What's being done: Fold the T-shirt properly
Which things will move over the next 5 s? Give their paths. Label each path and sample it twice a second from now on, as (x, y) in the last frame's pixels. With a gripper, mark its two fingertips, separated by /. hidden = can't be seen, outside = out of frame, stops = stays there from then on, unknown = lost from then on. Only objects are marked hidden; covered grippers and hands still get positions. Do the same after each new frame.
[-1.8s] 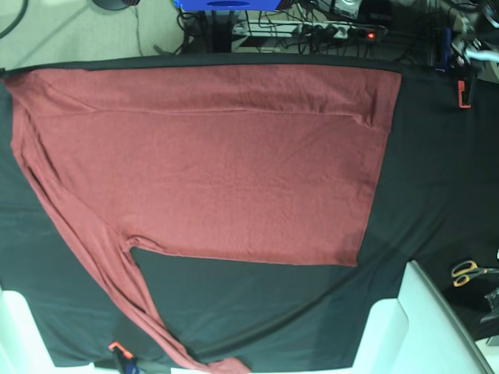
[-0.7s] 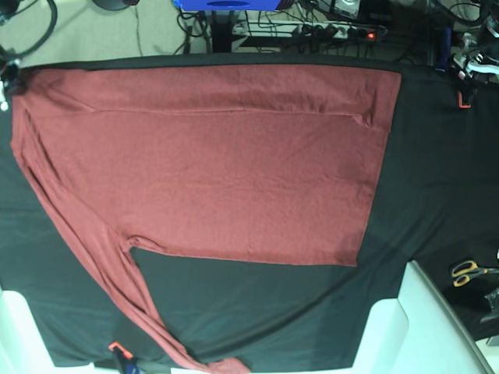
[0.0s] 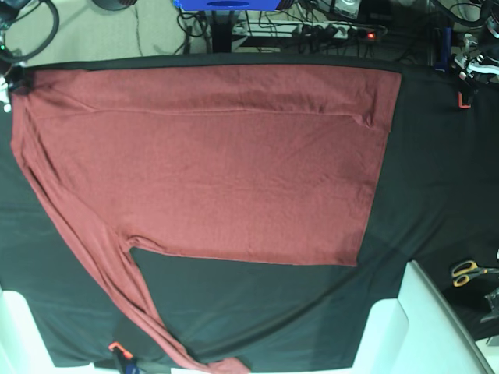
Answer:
robot's left gripper: (485, 78)/(468, 93) (483, 76)/(466, 91) (487, 83)/(469, 97) (484, 90)/(464, 101) (483, 89)/(463, 101) (483, 89)/(463, 101) (483, 89)/(463, 101) (482, 90)/(462, 102) (482, 96)/(463, 109) (483, 96)/(463, 108) (479, 89)/(460, 101)
robot's right gripper: (23, 94)/(23, 94) (25, 107)/(25, 106) (4, 201)/(4, 201) (13, 219)/outside (50, 232)/(17, 224) (87, 230)/(51, 229) (68, 228)/(36, 227) (53, 239)/(21, 232) (47, 223)/(15, 217) (49, 229)/(18, 220) (60, 226)/(29, 216)

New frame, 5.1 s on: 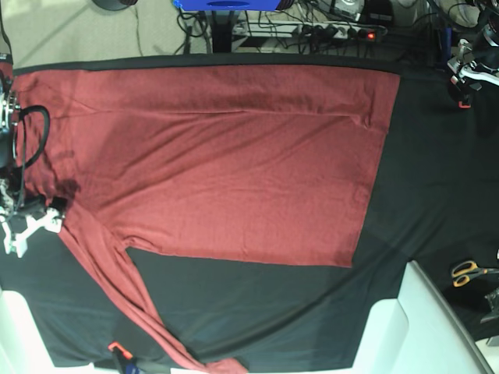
robot's left gripper: (476, 85)/(458, 98) (478, 93)/(460, 107) (435, 196)/(413, 206) (389, 232)/(367, 242) (390, 226)/(369, 236) stops
robot's right gripper: (60, 226)/(29, 217) (45, 222)/(45, 222) (44, 221)/(43, 221) (43, 221)/(42, 221) (47, 222)/(46, 221) stops

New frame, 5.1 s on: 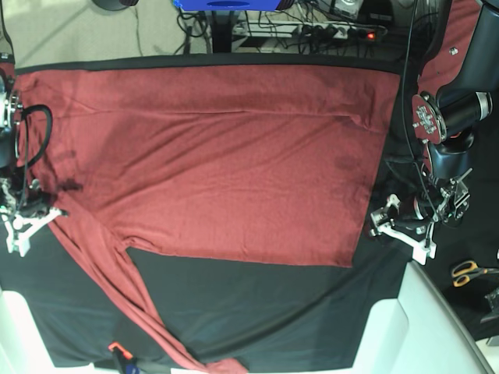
red long-sleeved shirt: (201, 171) (201, 171) (201, 171) (201, 171) (201, 171) (201, 171) (201, 167) (200, 166) (200, 160) stops
robot's left gripper: (390, 223)/(369, 234) (388, 224)/(367, 234) (375, 230)/(353, 240) (375, 223)/(354, 234) (361, 219)/(357, 221) (360, 216)/(359, 216) (371, 197)/(370, 197) (374, 188)/(373, 189) (380, 175)/(380, 175) stops
robot's right gripper: (47, 221)/(47, 221) (49, 221)/(48, 221) (49, 221)/(48, 221) (48, 221)/(48, 221) (48, 221)/(48, 221) (48, 221)/(48, 221) (47, 220)/(47, 220) (36, 217)/(36, 217) (35, 206)/(35, 205) (34, 207)/(34, 206) (26, 203)/(26, 203)

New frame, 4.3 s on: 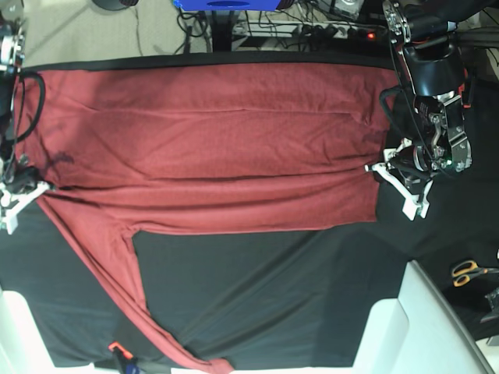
robot's left gripper: (381, 176)/(380, 176) (381, 176)/(380, 176) (382, 175)/(382, 175) (409, 172)/(382, 174) (400, 206)/(374, 213) (380, 216)/(357, 226) (368, 218)/(352, 226) (361, 217)/(359, 218) (355, 219)/(354, 219) stops
robot's right gripper: (35, 201)/(35, 201) (29, 205)/(29, 205) (28, 203)/(28, 203) (28, 203)/(28, 203) (29, 204)/(29, 204) (29, 204)/(29, 204) (29, 204)/(29, 204) (29, 204)/(29, 204) (38, 211)/(18, 204) (58, 235)/(34, 232) (61, 220)/(39, 215)

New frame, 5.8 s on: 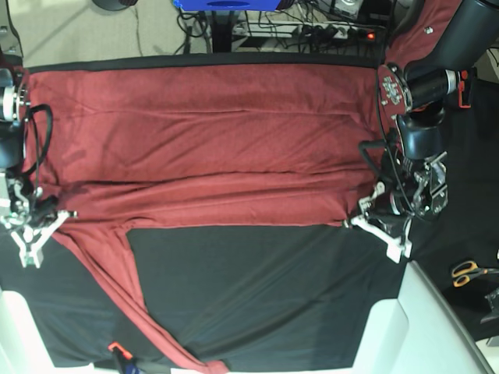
robot's left gripper: (356, 225)/(355, 225) (369, 254)/(368, 254) (369, 255)/(368, 255) (367, 244)/(366, 244) (374, 228)/(373, 228) (378, 232)/(377, 233) (378, 244)/(377, 245) (381, 245)/(380, 245) (375, 236)/(374, 237) (376, 229)/(375, 229) (374, 216)/(373, 217)
robot's right gripper: (54, 230)/(53, 230) (48, 245)/(47, 245) (47, 263)/(46, 263) (43, 241)/(41, 241) (45, 230)/(44, 230) (42, 236)/(41, 236) (39, 246)/(38, 246) (42, 251)/(41, 251) (47, 251)/(46, 251) (45, 238)/(45, 238) (46, 216)/(46, 216)

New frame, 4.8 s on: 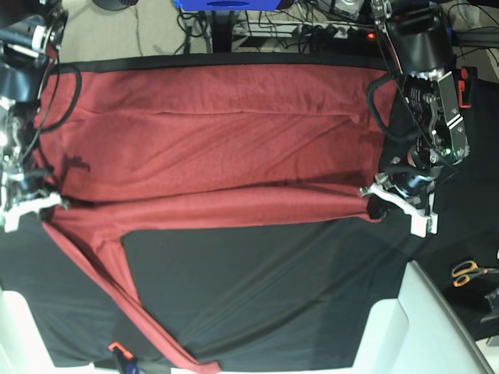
red long-sleeved shirt: (198, 155) (197, 149) (195, 144) (194, 141) (193, 136) stops
robot's left gripper: (376, 217)/(375, 217) (370, 191)/(369, 192) (373, 198)/(372, 198) (372, 182)/(371, 182) (374, 177)/(373, 177) (373, 167)/(372, 167) (362, 168)/(361, 168) (366, 160)/(365, 160) stops
robot's right gripper: (46, 224)/(45, 223) (44, 211)/(43, 210) (39, 204)/(38, 204) (36, 188)/(35, 188) (29, 177)/(28, 176) (29, 174)/(29, 173) (30, 171)/(29, 171) (37, 166)/(36, 166) (35, 165)/(34, 165) (40, 158)/(39, 157) (47, 161)/(31, 156)

